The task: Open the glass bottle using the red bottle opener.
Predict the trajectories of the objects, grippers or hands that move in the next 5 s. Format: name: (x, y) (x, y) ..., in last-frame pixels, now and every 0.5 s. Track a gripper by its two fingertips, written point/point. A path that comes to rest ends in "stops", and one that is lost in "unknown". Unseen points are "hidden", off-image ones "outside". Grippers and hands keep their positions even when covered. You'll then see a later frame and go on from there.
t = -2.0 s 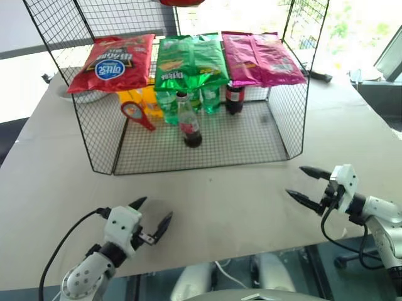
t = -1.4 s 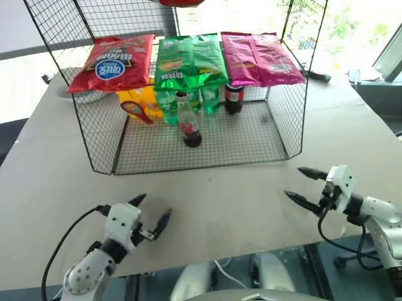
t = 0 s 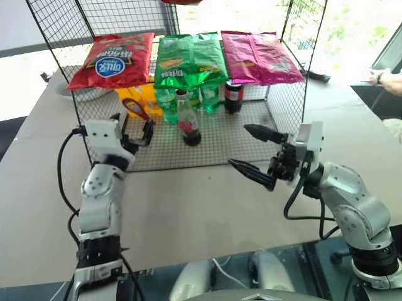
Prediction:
red bottle opener: (136, 109) (137, 110) (139, 109) (149, 119) (170, 144) (214, 158) (216, 168) (235, 153) (254, 138) (269, 121) (252, 115)
left gripper: (119, 114)/(151, 118) (125, 111)/(158, 112) (134, 100)/(140, 103) (148, 113)/(152, 116) (168, 138)/(171, 141) (215, 153)/(218, 156) (219, 164)/(221, 167) (209, 153)/(215, 157) (199, 142)/(210, 148) (173, 110)/(200, 119) (178, 107)/(207, 113)
right gripper: (243, 126)/(227, 160) (241, 124)/(224, 158) (239, 123)/(223, 157) (239, 132)/(222, 164) (241, 150)/(224, 174) (220, 186)/(214, 206) (220, 183)/(212, 199) (238, 167)/(232, 178) (255, 151)/(251, 157) (268, 135)/(264, 138) (254, 128)/(250, 131)

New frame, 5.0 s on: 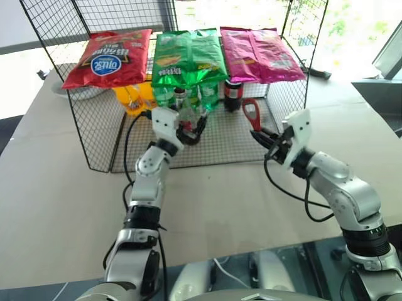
red bottle opener: (252, 115) (253, 114) (264, 99) (266, 96) (265, 98) (263, 105) (249, 122) (230, 136) (229, 134) (232, 127) (234, 122)
glass cola bottle: (187, 120) (192, 121) (215, 151) (220, 159) stops
red metal bottle cap: (180, 92) (183, 93) (214, 124) (221, 134) (221, 135) (221, 135) (221, 135) (221, 135) (221, 135) stops
left gripper: (178, 107)/(207, 113) (186, 115)/(207, 119) (208, 140)/(233, 154) (214, 142)/(243, 162) (220, 131)/(244, 153) (218, 133)/(243, 147) (215, 135)/(241, 145) stops
right gripper: (254, 128)/(250, 131) (255, 127)/(251, 130) (265, 113)/(261, 116) (267, 110)/(263, 114) (266, 111)/(262, 114) (265, 116)/(260, 119) (258, 122)/(254, 127) (240, 131)/(238, 137) (240, 126)/(239, 132) (244, 115)/(244, 123) (245, 110)/(246, 118)

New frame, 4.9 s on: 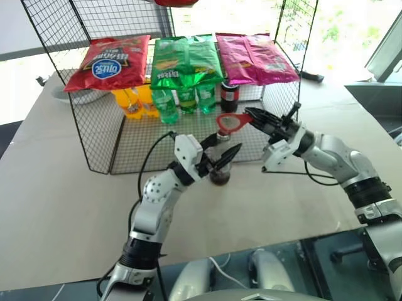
red bottle opener: (233, 122) (236, 123) (232, 126) (226, 128) (220, 120) (225, 102) (230, 100) (248, 102) (261, 117) (240, 151) (241, 152)
red metal bottle cap: (224, 132) (222, 134) (219, 133) (216, 132) (218, 132) (222, 132) hidden hidden hidden (199, 199) (198, 201)
left gripper: (218, 133)/(242, 143) (216, 134)/(240, 145) (213, 134)/(238, 144) (211, 134)/(236, 143) (211, 134)/(237, 142) (214, 133)/(239, 143) (212, 138)/(241, 155) (209, 143)/(234, 164) (201, 150)/(220, 171) (195, 157)/(215, 176) (177, 154)/(200, 171)
right gripper: (245, 108)/(246, 117) (247, 114)/(247, 122) (243, 116)/(243, 125) (238, 118)/(238, 126) (234, 107)/(233, 116) (240, 88)/(239, 99) (245, 88)/(245, 99) (257, 104)/(254, 110) (263, 129)/(258, 131) (264, 147)/(241, 159) (272, 150)/(251, 164)

